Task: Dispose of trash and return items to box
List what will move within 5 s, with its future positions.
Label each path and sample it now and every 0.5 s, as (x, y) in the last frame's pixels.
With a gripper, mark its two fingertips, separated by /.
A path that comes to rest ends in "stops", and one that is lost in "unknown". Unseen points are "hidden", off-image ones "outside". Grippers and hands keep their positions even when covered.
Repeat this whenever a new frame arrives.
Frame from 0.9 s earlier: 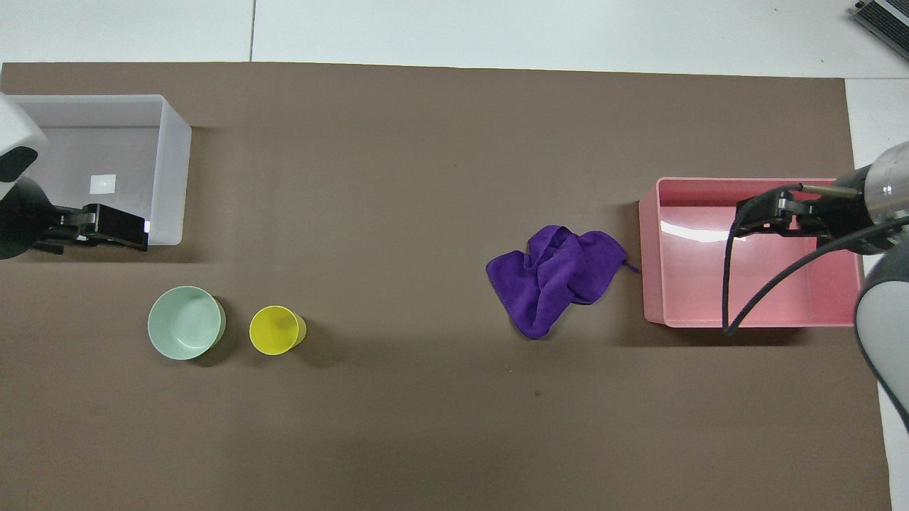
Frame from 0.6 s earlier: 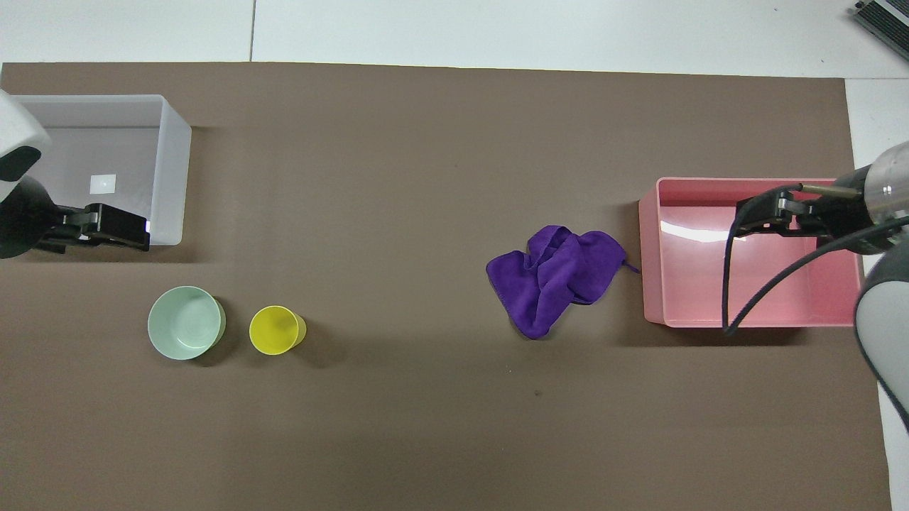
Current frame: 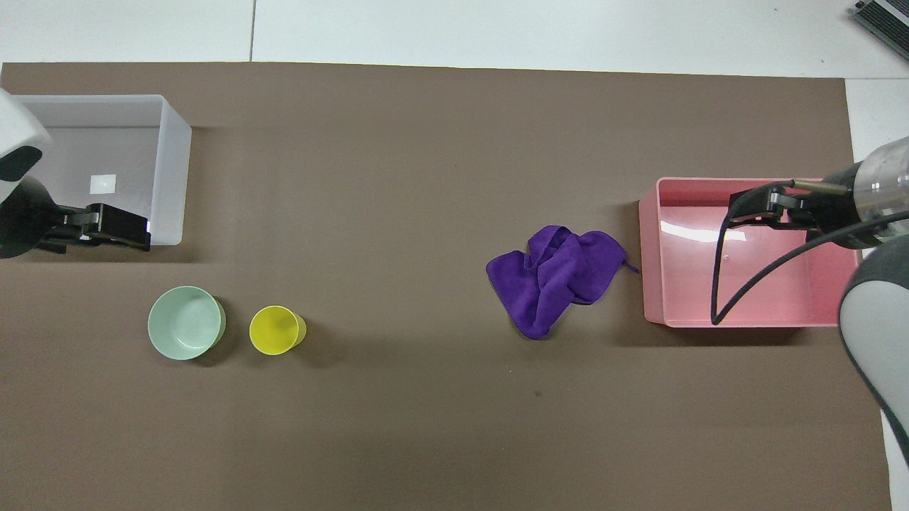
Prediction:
mint green bowl: (186, 322) (186, 322) (186, 322) (185, 324) (182, 328) (133, 290) (82, 206) (85, 166) (115, 167) (114, 181) (116, 176)
purple cloth: (552, 277) (552, 277) (552, 277) (552, 277) (550, 278) (544, 278) (585, 274) (655, 263) (749, 263) (729, 264) (729, 264)
robot's left gripper: (140, 240)/(61, 242) (136, 258)/(58, 262) (142, 306)/(80, 313) (184, 330)/(137, 335) (173, 336)/(160, 338) (120, 308)/(119, 308) (43, 209)/(41, 209) (59, 171)/(57, 172) (82, 178)/(70, 180) (87, 146)/(33, 154) (133, 193)/(72, 201)
robot's right gripper: (808, 235)/(733, 220) (754, 237)/(688, 226) (657, 243)/(601, 226) (595, 257)/(549, 232) (580, 276)/(538, 253) (565, 272)/(545, 262) (605, 257)/(604, 256) (696, 235)/(695, 234) (795, 233)/(794, 233) (814, 247)/(795, 234) (853, 249)/(790, 219)

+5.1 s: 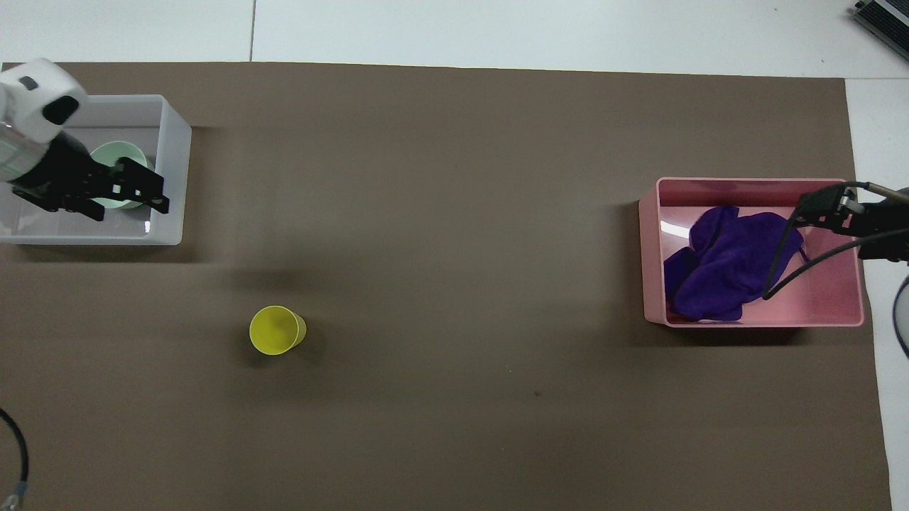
yellow cup: (277, 329) (277, 329) (277, 329) (276, 321) (213, 261) (114, 202) (42, 156) (63, 165) (109, 170) stops
robot's left gripper: (164, 206)/(103, 213) (263, 296)/(206, 295) (273, 324)/(236, 323) (256, 322)/(254, 322) (186, 260)/(184, 261) (84, 210)/(82, 210) (15, 168)/(14, 169) (43, 175)/(42, 176) (87, 178)/(71, 186) (75, 134)/(22, 152) (120, 199)/(44, 200)
robot's right gripper: (862, 249)/(796, 221) (867, 261)/(784, 244) (862, 263)/(780, 249) (870, 250)/(787, 242) (871, 248)/(789, 240) (862, 252)/(782, 244) (852, 252)/(773, 244) stops

